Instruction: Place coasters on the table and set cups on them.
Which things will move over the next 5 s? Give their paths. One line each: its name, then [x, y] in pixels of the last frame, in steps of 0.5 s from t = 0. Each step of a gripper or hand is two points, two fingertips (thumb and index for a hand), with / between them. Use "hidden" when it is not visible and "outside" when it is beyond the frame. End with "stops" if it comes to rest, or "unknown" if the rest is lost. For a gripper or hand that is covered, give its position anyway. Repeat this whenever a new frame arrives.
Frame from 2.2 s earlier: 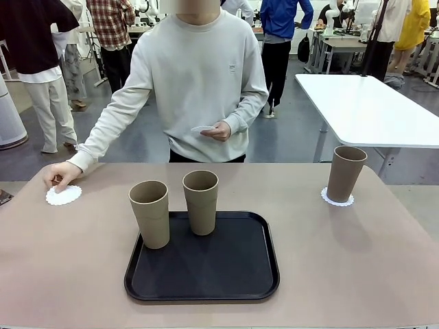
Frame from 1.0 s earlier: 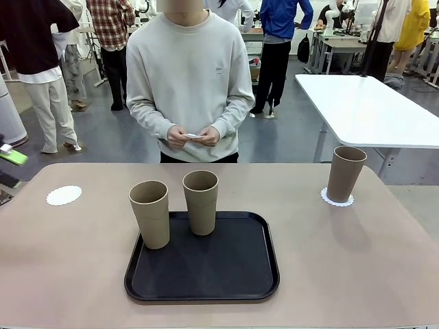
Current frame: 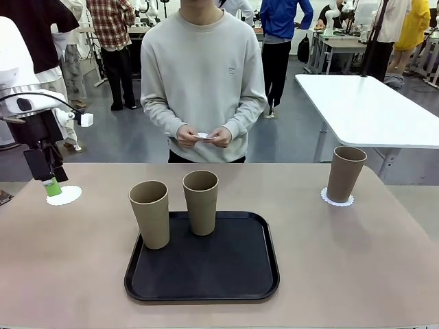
hand on the right: [209, 136]/[204, 141] [211, 138]/[209, 142] stops
robot's left gripper: [55, 195]/[63, 183] [56, 196]/[64, 183] [80, 175]/[85, 159] [82, 166]/[93, 144] [66, 187]/[84, 169] [73, 200]/[91, 182] [73, 201]/[91, 183] [87, 217]/[106, 195] [106, 222]/[122, 201] [121, 223]/[137, 203] [131, 226]/[147, 205]

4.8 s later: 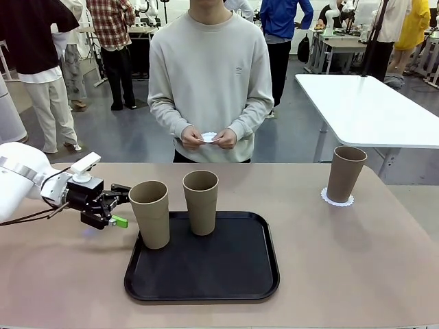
tall brown cup: [151, 214] [151, 214] [152, 214] [153, 215] [153, 215] [153, 213] [151, 188] [138, 133] [94, 108] [49, 82] [12, 80]
robot's left gripper: [128, 224]/[144, 204] [135, 227]/[151, 207] [141, 230]/[158, 210] [147, 234]/[164, 214] [154, 237]/[168, 221] [160, 233]/[166, 226] [152, 209]/[167, 192] [153, 161]/[161, 146] [144, 156]/[151, 141] [67, 106]/[67, 92] [25, 95]/[22, 84]

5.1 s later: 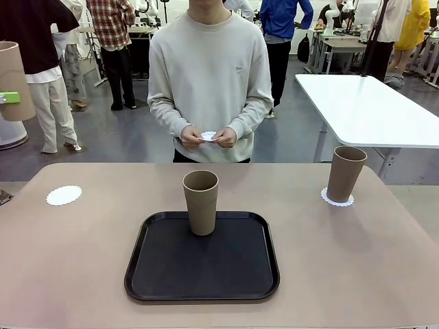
tall brown cup: [5, 81] [0, 88] [0, 88] [10, 122] [22, 150] [33, 155] [44, 160] [45, 163] [46, 165] [46, 169] [48, 171]
robot's left gripper: [20, 97]/[17, 87] [7, 102]/[4, 94] [9, 102]/[6, 94] [21, 134]/[21, 128] [33, 164]/[33, 155] [52, 175]/[51, 164] [54, 175]/[54, 164] [55, 177]/[55, 166] [57, 181]/[57, 169] [57, 183]/[58, 170] [59, 187]/[60, 174]

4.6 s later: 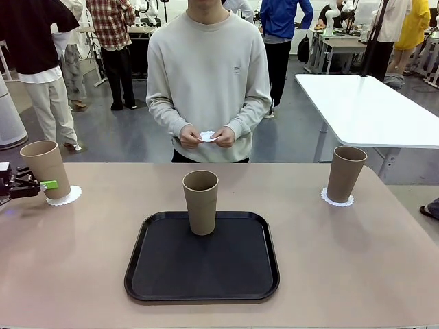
robot's left gripper: [57, 184]/[58, 171] [59, 187]/[60, 175] [58, 188]/[59, 174] [56, 189]/[58, 174] [52, 192]/[55, 178] [46, 193]/[49, 178] [34, 192]/[38, 177] [24, 181]/[24, 167] [45, 158]/[41, 142] [38, 161]/[34, 145] [14, 171]/[13, 152]

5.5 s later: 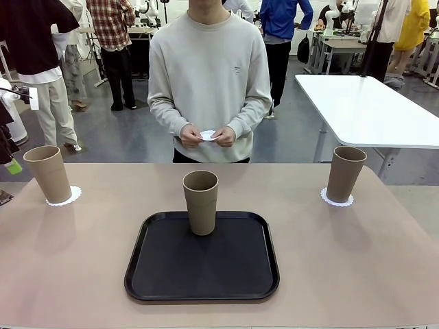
white paper coaster: [208, 136] [207, 136] [207, 136] [207, 136] [208, 135] [208, 135] [207, 135] [203, 151] [199, 168] [199, 178] [203, 183]
hand on the left: [204, 140]/[200, 141] [203, 140]/[200, 141] [203, 140]/[200, 142] [203, 140]/[200, 141] [204, 140]/[200, 141] [203, 140]/[200, 141] [203, 139]/[200, 141] [197, 153]/[194, 156] [190, 167]/[188, 171] [194, 160]/[194, 167] [205, 140]/[209, 148]
hand on the right: [212, 136]/[212, 140] [211, 136]/[211, 140] [211, 136]/[211, 140] [211, 136]/[211, 140] [212, 135]/[211, 140] [211, 135]/[211, 140] [211, 135]/[211, 140] [206, 128]/[204, 137] [202, 121]/[197, 134] [199, 120]/[193, 132] [198, 123]/[191, 129]
robot's left gripper: [16, 171]/[15, 152] [16, 170]/[5, 152] [6, 188]/outside outside outside outside outside stops

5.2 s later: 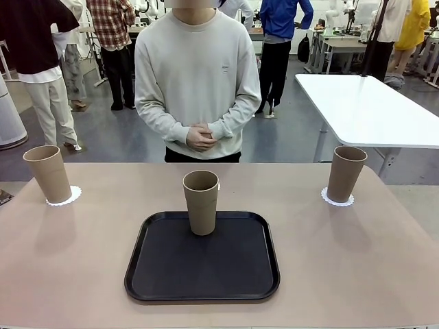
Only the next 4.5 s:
hand on the left: [209, 132]/[215, 141] [207, 133]/[213, 142] [206, 138]/[211, 148] [205, 145]/[208, 156] [210, 140]/[217, 151] [213, 146]/[218, 156] [211, 151]/[217, 160] stops
hand on the right: [197, 124]/[190, 128] [195, 125]/[188, 130] [195, 130]/[190, 137] [195, 136]/[194, 149] [200, 135]/[196, 147] [203, 141]/[198, 153] [202, 146]/[197, 157] stops
robot's right gripper: outside outside outside outside [352, 108]/[350, 112] [305, 160]/[302, 172] [305, 160]/[302, 172] [284, 155]/[277, 169] [269, 150]/[262, 166] [265, 179]/[264, 198]

